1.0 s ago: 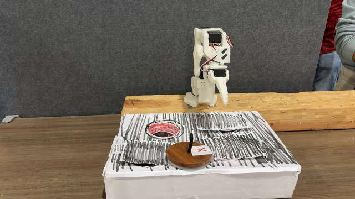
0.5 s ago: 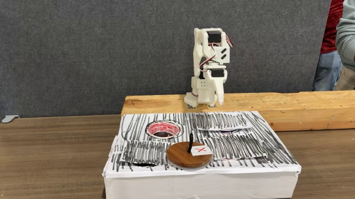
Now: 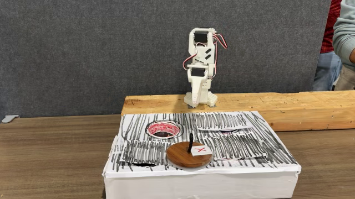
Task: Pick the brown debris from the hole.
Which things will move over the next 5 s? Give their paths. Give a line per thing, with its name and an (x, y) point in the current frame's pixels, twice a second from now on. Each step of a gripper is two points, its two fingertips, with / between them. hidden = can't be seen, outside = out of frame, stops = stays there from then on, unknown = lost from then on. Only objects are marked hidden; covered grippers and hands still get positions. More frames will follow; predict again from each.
white robot gripper: (195, 107)/(196, 104) (179, 103)/(187, 103) (164, 99)/(177, 101) (161, 112)/(175, 111) (158, 124)/(173, 121) (158, 131)/(171, 127) (160, 135)/(169, 131) (161, 139)/(168, 135) (162, 141)/(168, 137) (165, 142)/(167, 138) (165, 136)/(166, 133)

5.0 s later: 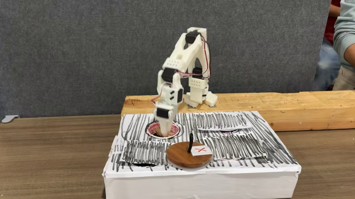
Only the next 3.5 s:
brown crumpled debris: (160, 132) (169, 92) (217, 85) (216, 88) (218, 91) (226, 104) (234, 117) (239, 125)
white robot gripper: (165, 136)/(166, 133) (174, 96)/(176, 93) (226, 87)/(221, 86) (225, 91)/(221, 90) (227, 92)/(221, 90) (238, 82)/(221, 91) (249, 73)/(221, 91) (256, 67)/(221, 91)

